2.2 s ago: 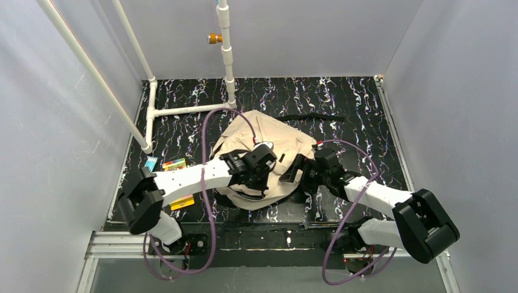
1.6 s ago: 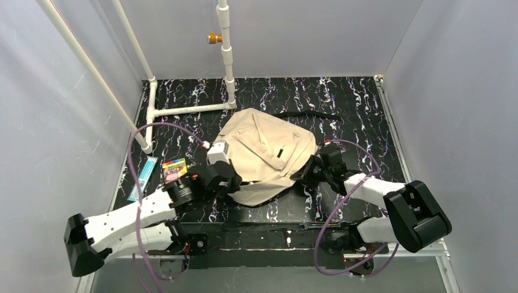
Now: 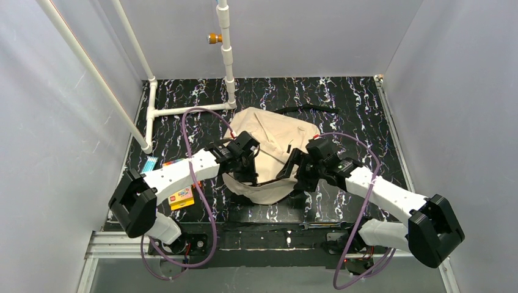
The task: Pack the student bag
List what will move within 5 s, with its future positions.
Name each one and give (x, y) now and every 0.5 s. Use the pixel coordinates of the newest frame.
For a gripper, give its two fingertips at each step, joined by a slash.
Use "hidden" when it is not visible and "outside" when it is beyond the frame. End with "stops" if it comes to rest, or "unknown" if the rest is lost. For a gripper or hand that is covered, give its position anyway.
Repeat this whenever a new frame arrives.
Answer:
robot's left gripper: (256, 180)/(257, 180) (264, 177)/(264, 177) (255, 181)/(255, 181) (232, 168)/(232, 168) (245, 165)/(245, 165) (251, 165)/(251, 165) (233, 159)/(233, 159) (237, 159)/(237, 159) (245, 167)/(245, 167) (241, 160)/(241, 160) (232, 158)/(232, 158)
robot's right gripper: (277, 176)/(294, 186) (274, 175)/(283, 184) (282, 189)/(282, 190) (299, 176)/(299, 176) (283, 170)/(301, 162) (261, 185)/(270, 172) (270, 174)/(270, 174) (270, 183)/(274, 178) (248, 186)/(261, 170) (255, 177)/(256, 177) (257, 183)/(257, 183)

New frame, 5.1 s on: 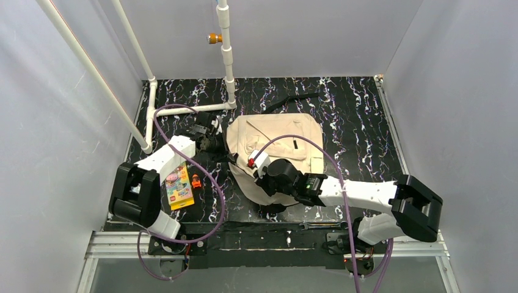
beige backpack: (274, 159) (273, 163) (272, 169) stops
robot's left gripper: (232, 158)/(232, 158) (236, 155)/(236, 155) (219, 146)/(234, 141) (227, 182)/(237, 177) (231, 189)/(237, 187) (225, 179)/(234, 177) (257, 180)/(265, 179) (257, 197)/(265, 195) (256, 196)/(265, 194) (259, 176)/(266, 176) (259, 181)/(263, 180)
robot's right gripper: (257, 183)/(257, 182) (254, 186)/(254, 186) (247, 204)/(250, 196) (246, 208)/(256, 195) (249, 198)/(261, 186) (274, 181)/(281, 178) (276, 166)/(292, 161) (286, 152)/(298, 152) (285, 163)/(292, 162) (283, 156)/(283, 156) (274, 148)/(274, 148)

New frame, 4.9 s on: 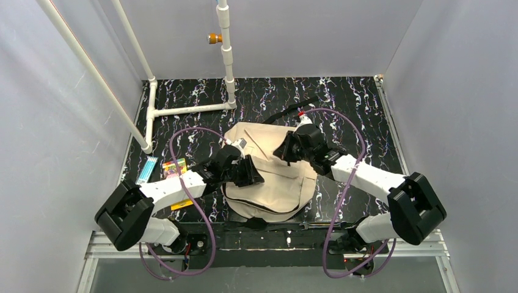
beige backpack: (270, 171) (270, 171) (270, 171) (269, 170) (268, 169) (265, 166) (247, 158) (252, 157) (256, 160) (259, 162) (261, 163)
robot's left gripper: (261, 181)/(263, 181) (249, 182)/(260, 181) (241, 189)/(251, 187) (243, 188)/(252, 186) (244, 188)/(253, 186) (244, 187)/(254, 185) (240, 187)/(253, 184) (220, 165)/(237, 157) (227, 158)/(234, 155) (235, 150)/(249, 148) (245, 144)/(250, 144)
robot's right gripper: (274, 152)/(274, 152) (282, 153)/(291, 152) (284, 163)/(290, 162) (283, 159)/(283, 159) (262, 156)/(262, 156) (235, 147)/(235, 147) (223, 142)/(231, 143) (270, 139)/(289, 137) (290, 168)/(291, 168) (296, 178)/(307, 178) (284, 164)/(293, 164)

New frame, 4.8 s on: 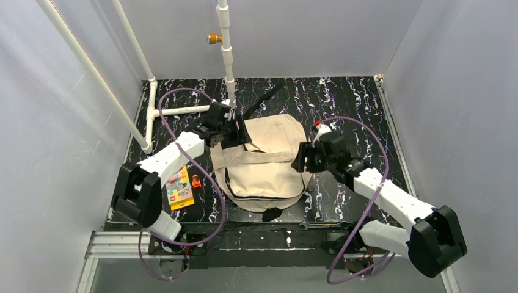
robot's left gripper: (240, 142)/(251, 140) (245, 145)/(250, 144) (246, 149)/(249, 148) (241, 145)/(241, 145) (231, 148)/(231, 148) (232, 149)/(232, 149) (234, 149)/(234, 149) (234, 149)/(234, 149) (233, 150)/(233, 150) (226, 154)/(233, 152) (218, 176)/(234, 171)
robot's right gripper: (291, 164)/(305, 164) (286, 169)/(294, 169) (290, 174)/(296, 174) (297, 178)/(297, 178) (295, 177)/(295, 177) (278, 154)/(294, 152) (273, 155)/(287, 153) (281, 153)/(281, 153) (285, 157)/(285, 157) (292, 162)/(292, 162) (291, 165)/(301, 164)

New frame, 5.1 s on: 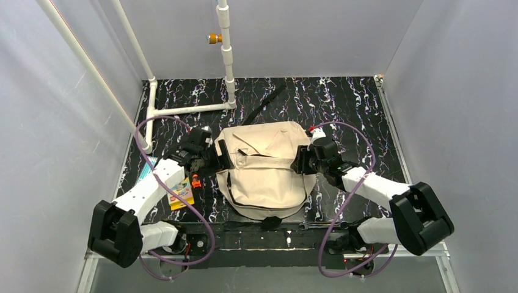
beige backpack: (266, 170) (270, 165) (274, 161) stops
colourful yellow book: (178, 185) (178, 185) (178, 185) (178, 185) (178, 185) (181, 185) (192, 182) (199, 179) (200, 178) stops
small orange toy figure: (196, 181) (196, 181) (196, 181) (196, 181) (196, 181) (198, 181) hidden hidden hidden (215, 169) (215, 169)
robot's left gripper: (216, 171)/(233, 167) (233, 164)/(245, 160) (214, 165)/(233, 162) (169, 175)/(194, 166) (156, 184)/(174, 169) (177, 183)/(190, 167) (198, 188)/(207, 171) (166, 170)/(183, 153) (162, 173)/(180, 156) (160, 174)/(179, 157) (174, 188)/(190, 170)
robot's right gripper: (291, 165)/(301, 165) (296, 177)/(300, 176) (273, 156)/(290, 151) (224, 176)/(238, 166) (218, 181)/(232, 170) (213, 176)/(227, 165) (214, 189)/(228, 177) (203, 197)/(219, 181) (197, 195)/(214, 179) (200, 193)/(217, 178) (207, 197)/(223, 180)

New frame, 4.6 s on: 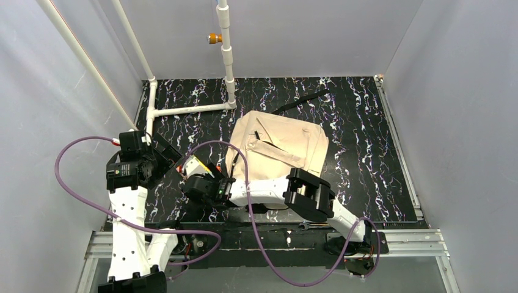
robot's left gripper: (160, 174)/(179, 157) (171, 186)/(189, 168) (188, 194)/(200, 177) (194, 193)/(202, 179) (196, 191)/(203, 180) (197, 191)/(203, 181) (190, 194)/(201, 177) (188, 184)/(199, 165) (186, 186)/(198, 167) (185, 188)/(197, 169) (190, 195)/(202, 176)
robot's right gripper: (199, 193)/(216, 178) (206, 197)/(222, 180) (215, 179)/(229, 169) (219, 181)/(223, 178) (219, 180)/(222, 178) (218, 181)/(221, 180) (230, 195)/(237, 177) (231, 206)/(225, 189) (224, 198)/(221, 193) (221, 193)/(221, 193) (219, 191)/(219, 191)

